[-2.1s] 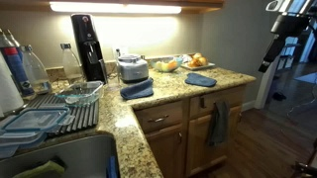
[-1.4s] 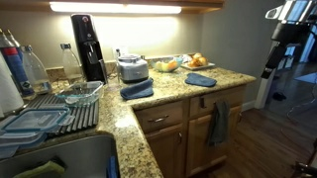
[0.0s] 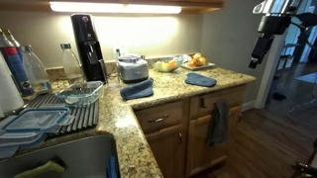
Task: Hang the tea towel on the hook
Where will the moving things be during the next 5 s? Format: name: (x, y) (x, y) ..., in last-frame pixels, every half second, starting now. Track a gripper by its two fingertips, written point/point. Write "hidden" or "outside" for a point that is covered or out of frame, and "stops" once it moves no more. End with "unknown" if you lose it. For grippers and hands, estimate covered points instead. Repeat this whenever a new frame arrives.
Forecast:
gripper: (257, 63)/(252, 67) (246, 62)/(239, 65) (234, 65)/(226, 68) (233, 66)/(225, 69) (230, 65)/(222, 68) (223, 63)/(214, 66) (216, 67)/(207, 70) (213, 69)/(205, 71) (211, 69)/(203, 71) (207, 70)/(200, 73) (204, 74)/(197, 76)

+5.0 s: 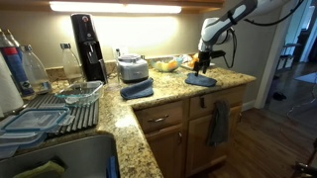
blue pot holder: (201, 80) (201, 80) (201, 80) (200, 80) (201, 79) (205, 79) (208, 81) (208, 81) (208, 81) (211, 82) (215, 86)
gripper: (204, 74)/(197, 76) (201, 74)/(194, 77) (200, 77)/(195, 79) (197, 76)/(195, 77) (198, 74)/(197, 75) (201, 71)/(200, 71) (203, 70)/(202, 71) (203, 71)/(202, 72) (203, 72)/(202, 72) (204, 71)/(203, 71) (209, 74)/(208, 74)

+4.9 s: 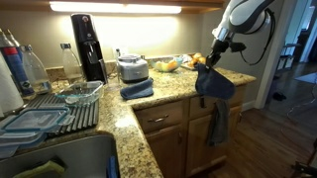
blue pot holder: (213, 84) (219, 92) (222, 96) (225, 101) (225, 102) (228, 105) (232, 114) (231, 119) (227, 122) (225, 124) (223, 127)
gripper: (207, 72)/(207, 72) (212, 80)/(212, 80) (215, 83)/(215, 84) (219, 88)/(219, 89) (219, 88)/(218, 89) (221, 91)/(220, 92) (225, 99)/(224, 100) (224, 104)/(223, 105) (220, 107)/(219, 108) (219, 110)/(218, 110) (218, 113)/(217, 114)

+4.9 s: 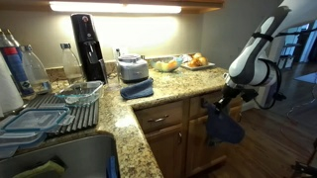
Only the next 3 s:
blue pot holder: (223, 127) (221, 128) (220, 128) (219, 129) (219, 131) (215, 131) (203, 129)
gripper: (218, 113)/(217, 113) (216, 115)/(215, 115) (214, 116)/(213, 116) (214, 117)/(213, 117) (214, 118)/(213, 119) (215, 120)/(214, 121) (217, 116)/(211, 119)

